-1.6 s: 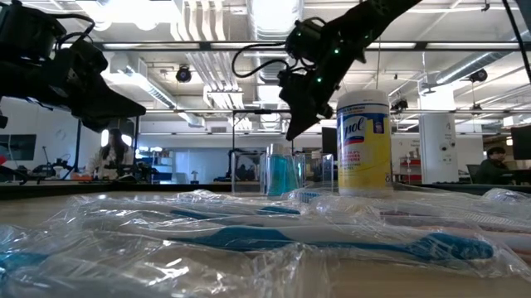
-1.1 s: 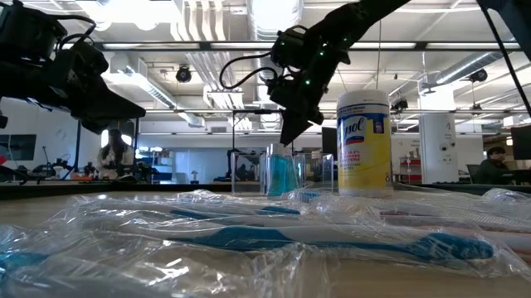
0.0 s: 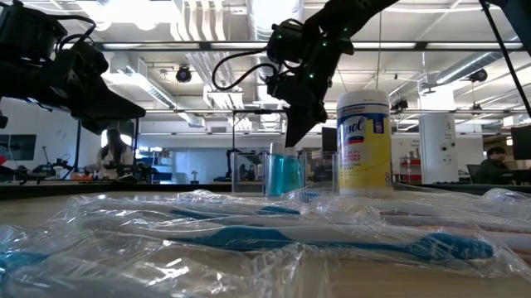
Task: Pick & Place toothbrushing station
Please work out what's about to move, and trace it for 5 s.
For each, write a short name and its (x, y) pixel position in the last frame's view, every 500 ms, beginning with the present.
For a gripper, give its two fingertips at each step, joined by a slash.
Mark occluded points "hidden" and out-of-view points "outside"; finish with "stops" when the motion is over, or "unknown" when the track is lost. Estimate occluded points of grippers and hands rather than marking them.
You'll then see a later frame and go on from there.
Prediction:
small blue mouthwash bottle: (276, 170) (276, 170) (275, 170) (275, 170) (271, 170) stops
robot's left gripper: (139, 118)/(138, 117) (139, 118)/(138, 117) (139, 118)/(138, 117) (139, 118)/(138, 117) (139, 117)/(138, 117) (139, 117)/(139, 116) (139, 117)/(139, 116) (153, 125)/(152, 125) (190, 145)/(190, 145) (222, 144)/(223, 144) (242, 118)/(242, 118)
robot's right gripper: (286, 148)/(286, 148) (288, 142)/(288, 142) (292, 144)/(292, 144) (292, 147)/(292, 147) (291, 146)/(291, 146) (284, 139)/(284, 139) (284, 135)/(284, 135) (288, 137)/(288, 137) (283, 117)/(283, 117) (304, 161)/(304, 161) (315, 182)/(315, 182)

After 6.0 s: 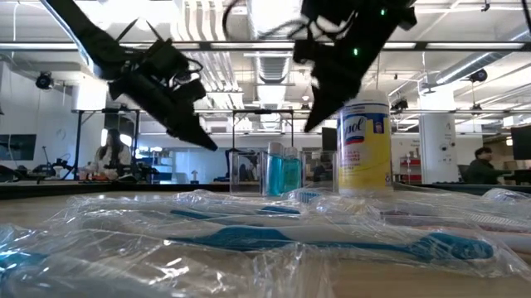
small blue mouthwash bottle: (275, 169) (275, 169) (275, 169) (274, 169) (269, 169) (264, 169) (261, 169) (261, 169) (263, 169) (269, 169) (274, 169)
small blue mouthwash bottle: (291, 171) (291, 171) (291, 171) (289, 170) (283, 170) (277, 169) (274, 169) (274, 169) (275, 169) (283, 169) (290, 169)
robot's left gripper: (214, 143)/(214, 143) (224, 156)/(224, 156) (224, 159)/(224, 159) (225, 158)/(225, 158) (226, 158)/(226, 158) (227, 164)/(227, 164) stops
robot's right gripper: (303, 130)/(303, 130) (295, 136)/(295, 136) (293, 148)/(293, 148) (290, 147)/(290, 147) (286, 144)/(286, 144) (276, 135)/(276, 135) (277, 108)/(277, 108) (270, 140)/(270, 140) (295, 174)/(295, 174) (317, 190)/(317, 190) (322, 190)/(322, 190)

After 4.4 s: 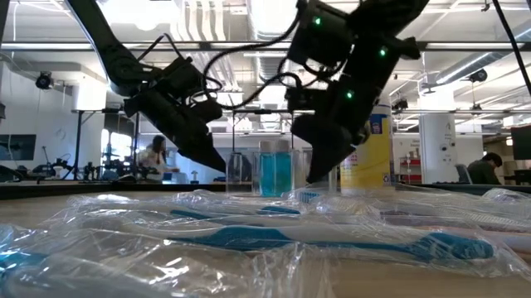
small blue mouthwash bottle: (282, 169) (288, 169) stops
robot's left gripper: (227, 164)/(226, 164) (228, 164)/(228, 164) (229, 164)/(229, 164) (223, 135)/(223, 135) (223, 141)/(223, 141) (236, 153)/(236, 153) (237, 156)/(237, 156) (187, 74)/(185, 72) (117, 37)/(117, 36) (112, 41)/(111, 41) (107, 20)/(107, 20)
robot's right gripper: (311, 185)/(311, 185) (322, 191)/(322, 191) (314, 184)/(314, 184) (330, 127)/(330, 127) (349, 107)/(349, 107) (349, 103)/(349, 103) (343, 99)/(343, 99) (317, 66)/(317, 66) outside (400, 16)/(400, 16) (423, 14)/(423, 14)

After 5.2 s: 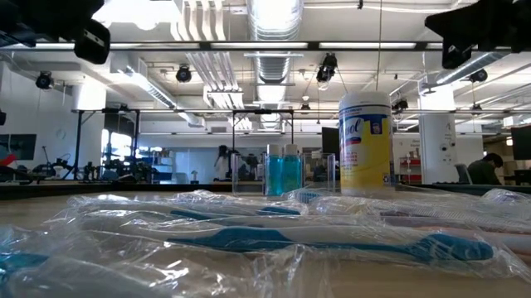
robot's left gripper: (103, 12)/(102, 11) (84, 8)/(83, 7) outside outside (49, 30)/outside outside outside outside outside outside outside
robot's right gripper: (425, 22)/(425, 22) (417, 43)/(417, 44) (417, 44)/(417, 45) (417, 46)/(417, 46) (417, 49)/(416, 49) stops

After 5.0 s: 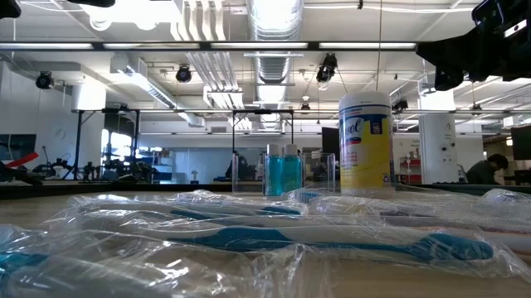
small blue mouthwash bottle: hidden (14, 201) (19, 203) (23, 205) (23, 205) (23, 205) (23, 205) (22, 203) (20, 201) (68, 178) (149, 87)
robot's left gripper: outside outside (110, 126)/(105, 123) (98, 120)/(83, 85) (97, 97)/(98, 95) (69, 138)/(97, 115) (8, 177)/(59, 169) (3, 211)/(45, 209) (19, 210)/(30, 211) (93, 178)/(95, 179) (172, 85)/(172, 87)
robot's right gripper: (416, 50)/(416, 50) (416, 50)/(416, 50) (416, 51)/(416, 51) (416, 51)/(416, 51) (417, 49)/(417, 49) (419, 56)/(419, 56) (420, 62)/(420, 62) (420, 62)/(420, 62) (420, 62)/(420, 62) (420, 60)/(419, 61) (394, 37)/(393, 39)

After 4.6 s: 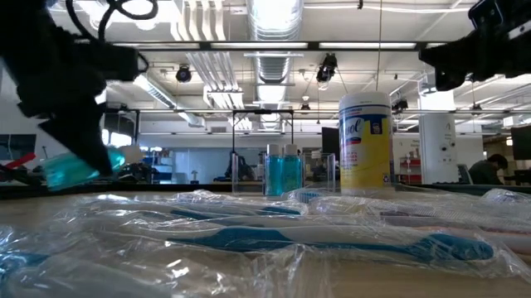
small blue mouthwash bottle: (91, 166) (164, 68) (192, 18) (198, 6) (200, 6) (203, 6) (213, 11) (228, 17) (243, 24) (291, 31) (303, 57)
robot's left gripper: (113, 163)/(114, 165) (183, 65)/(182, 67) (202, 15)/(202, 20) (206, 3)/(207, 8) (208, 5)/(208, 10) (211, 8)/(212, 12) (212, 8)/(213, 13) (212, 4)/(214, 13) outside (140, 13)/(139, 13) outside
robot's right gripper: (419, 55)/(419, 55) (382, 33)/(378, 39) outside/(296, 5) outside outside outside outside outside outside/(250, 1) (311, 7)/(309, 11) (309, 38)/(308, 41)

